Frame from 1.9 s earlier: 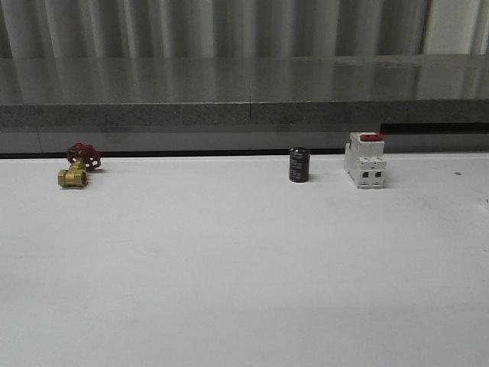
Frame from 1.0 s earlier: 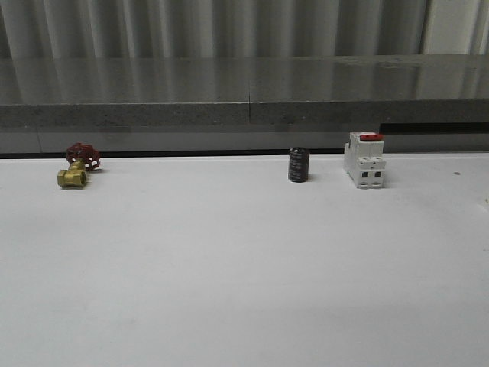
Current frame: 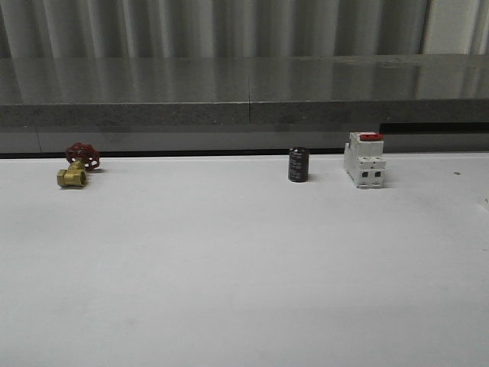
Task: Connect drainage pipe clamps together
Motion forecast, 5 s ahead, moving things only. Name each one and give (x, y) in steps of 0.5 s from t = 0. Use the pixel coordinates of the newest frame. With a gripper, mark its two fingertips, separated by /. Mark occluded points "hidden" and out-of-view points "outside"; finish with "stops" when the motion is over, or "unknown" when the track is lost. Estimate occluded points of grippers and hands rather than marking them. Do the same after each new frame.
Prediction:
white half-ring pipe clamp: hidden hidden hidden hidden hidden hidden hidden (137, 182) (161, 222) (162, 231) (162, 232)
robot's left gripper: outside outside outside outside outside outside outside (114, 201)/(127, 200) (126, 231)/(139, 231) (113, 232)/(150, 231) (77, 146)/(124, 148)

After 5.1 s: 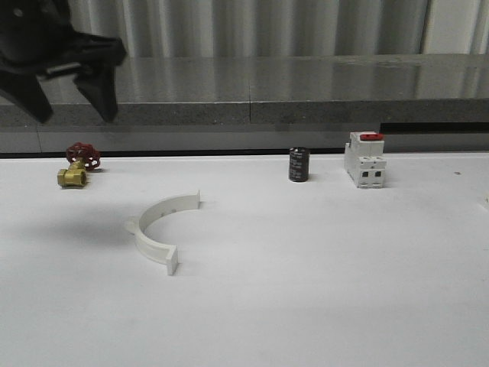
white half-ring pipe clamp: hidden hidden hidden hidden hidden hidden hidden hidden hidden (487, 226) (448, 173)
robot's left gripper: (49, 119)/(99, 121) outside outside outside stops

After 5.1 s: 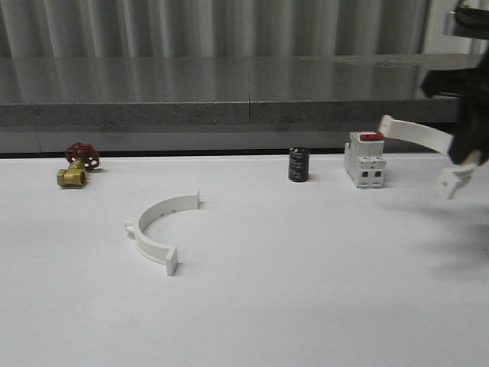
white half-ring pipe clamp: (434, 155) (310, 178) (270, 186) (246, 206) (225, 223) (215, 229) (211, 232) stops
robot's right gripper: (473, 169)/outside (331, 176)/(350, 176) (286, 187)/(304, 188) (266, 215)/(284, 218) (245, 225)/(263, 227) (237, 237)/(254, 240) (233, 235)/(250, 239) (217, 228)/(255, 236) (260, 139)/(301, 143) outside outside

